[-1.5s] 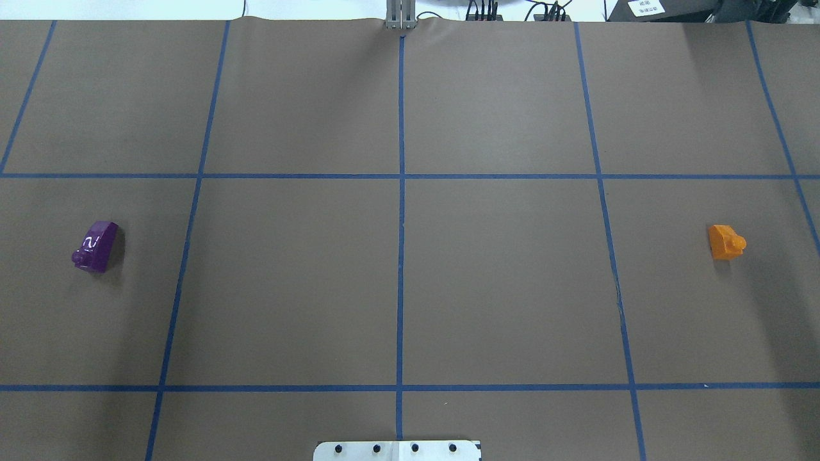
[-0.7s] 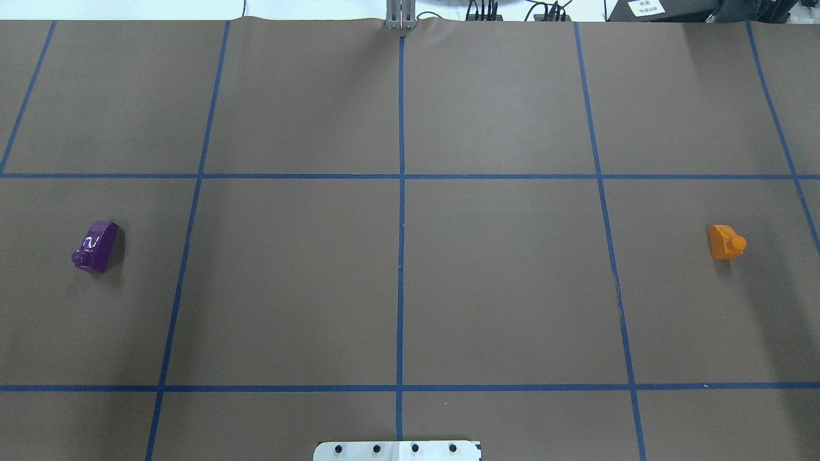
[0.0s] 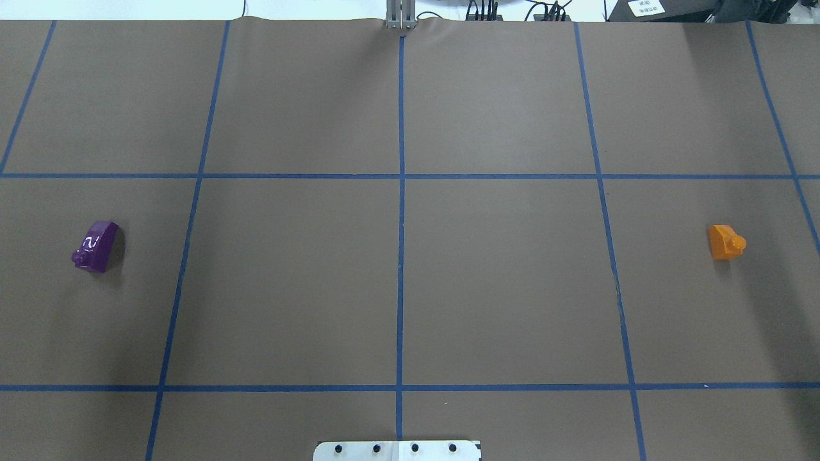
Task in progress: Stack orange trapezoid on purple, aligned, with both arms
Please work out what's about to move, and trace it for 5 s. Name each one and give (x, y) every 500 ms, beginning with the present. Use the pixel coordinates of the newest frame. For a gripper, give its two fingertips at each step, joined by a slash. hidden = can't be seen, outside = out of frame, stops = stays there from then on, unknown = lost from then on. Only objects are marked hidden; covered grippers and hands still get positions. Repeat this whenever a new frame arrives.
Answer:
purple trapezoid block: (96, 246) (96, 246) (96, 246) (97, 246) (98, 247) (100, 247) (103, 244) (163, 243) (254, 244) (344, 246) (398, 254)
robot's left gripper: outside outside outside/(35, 203) (52, 229)/(96, 233) (71, 244)/(114, 250) (87, 254)/(113, 257) (93, 255)/(109, 257) (124, 233)/(142, 235) (221, 218)/(240, 220) (341, 252)/(360, 253) (391, 262)/(410, 263)

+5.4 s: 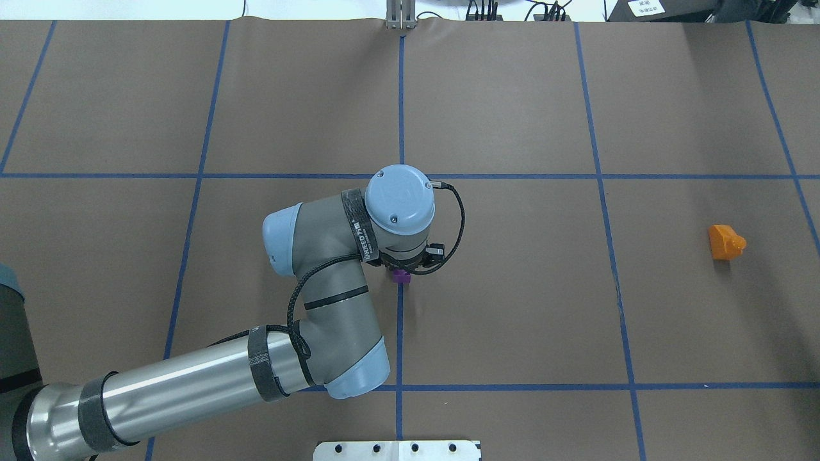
orange trapezoid block: (726, 242) (726, 242) (726, 242) (726, 242) (726, 242) (726, 242) (726, 242) (726, 242) (726, 242) (724, 242) (712, 233)
robot's left gripper: (397, 267)/(415, 267) (397, 267)/(417, 268) (384, 260)/(430, 262) (334, 219)/(388, 231) (153, 158)/(204, 183) (78, 134)/(125, 162) stops
robot's right gripper: outside outside outside outside (813, 227)/outside (747, 239)/(796, 237) (728, 235)/(775, 233) (720, 244)/(763, 243) (714, 247)/(749, 247) (716, 247)/(742, 246) (713, 240)/(730, 239)

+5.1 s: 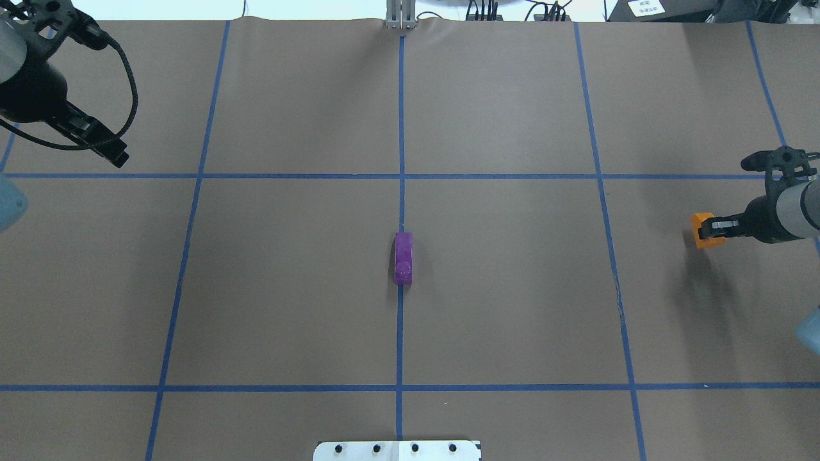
orange trapezoid block: (709, 230) (632, 206) (538, 207) (434, 231) (420, 245) (409, 259) stops
robot's left gripper: (78, 133)/(125, 161) (36, 132)/(86, 158) outside/(30, 153) outside outside stops
robot's right gripper: (705, 235)/(722, 234) (623, 208)/(641, 206) (503, 212)/(523, 212) (421, 232)/(442, 233) (394, 255)/(414, 256) stops

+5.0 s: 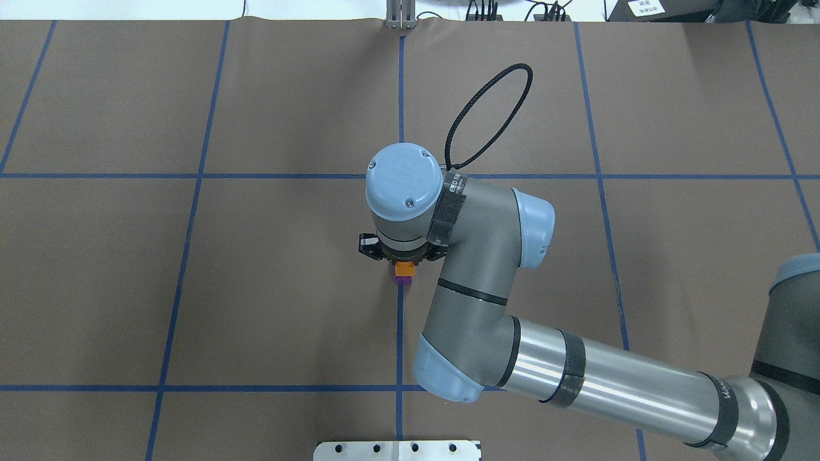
robot's right gripper: (398, 261)/(416, 261) (399, 261)/(417, 261) (399, 261)/(417, 261) (398, 260)/(417, 258) (398, 262)/(417, 260) (399, 263)/(417, 262) (393, 262)/(411, 260) (382, 260)/(428, 256) (401, 221)/(454, 219) (525, 144)/(580, 136) (689, 123)/(744, 109)

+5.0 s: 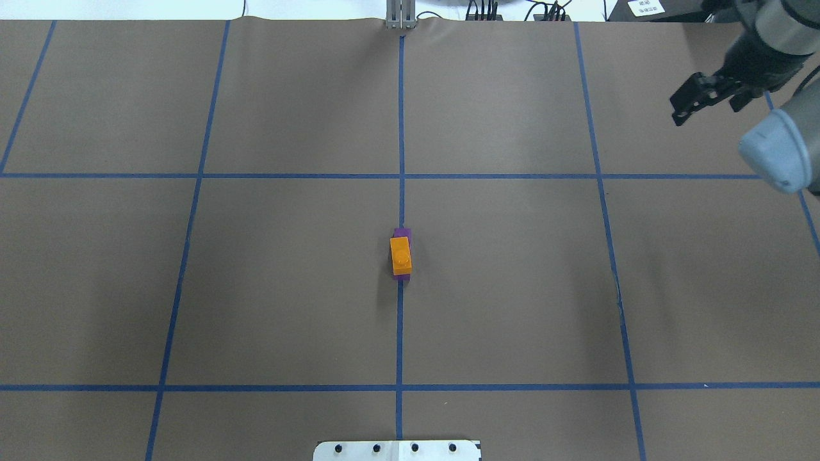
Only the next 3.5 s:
robot's right gripper: (680, 122)/(735, 109) (814, 161)/outside outside outside outside outside outside outside

